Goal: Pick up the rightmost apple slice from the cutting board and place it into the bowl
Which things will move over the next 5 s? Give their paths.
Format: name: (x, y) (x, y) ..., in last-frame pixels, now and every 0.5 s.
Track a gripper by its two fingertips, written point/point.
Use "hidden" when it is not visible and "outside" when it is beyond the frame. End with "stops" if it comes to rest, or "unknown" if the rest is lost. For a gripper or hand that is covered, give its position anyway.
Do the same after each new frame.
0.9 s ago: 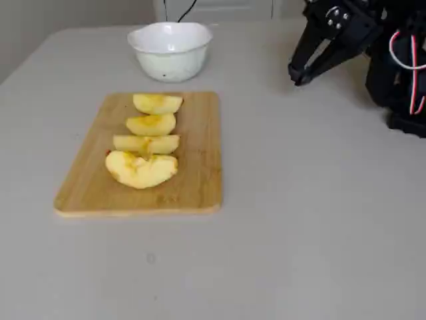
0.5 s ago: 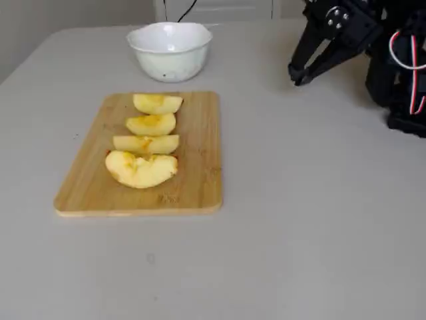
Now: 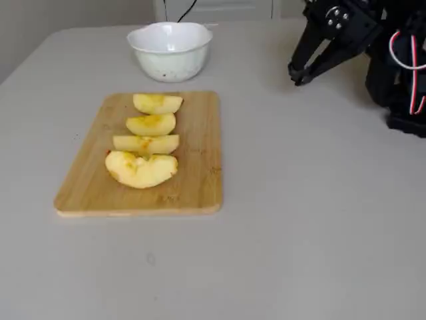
apple slice: (158, 104) (158, 104) (158, 104) (158, 104) (158, 104) (158, 104) (158, 104) (158, 104) (159, 103) (163, 95) (158, 66)
black robot gripper: (298, 84)/(294, 79) (298, 84)/(294, 79) (298, 84)/(294, 79) (296, 87)/(292, 82) (281, 55)/(278, 51) (261, 21)/(260, 17) (219, 52)/(230, 44) (177, 83)/(199, 71) (145, 108)/(174, 93) (149, 103)/(166, 89) (141, 70)/(158, 58)

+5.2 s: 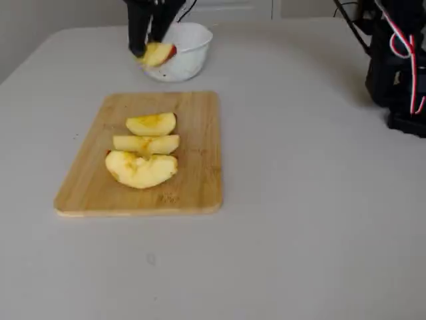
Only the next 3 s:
apple slice: (156, 54) (167, 1) hidden hidden hidden hidden hidden
black robot gripper: (138, 56)/(155, 45) outside (156, 19)/(182, 17) outside outside outside (288, 31)/(284, 26)

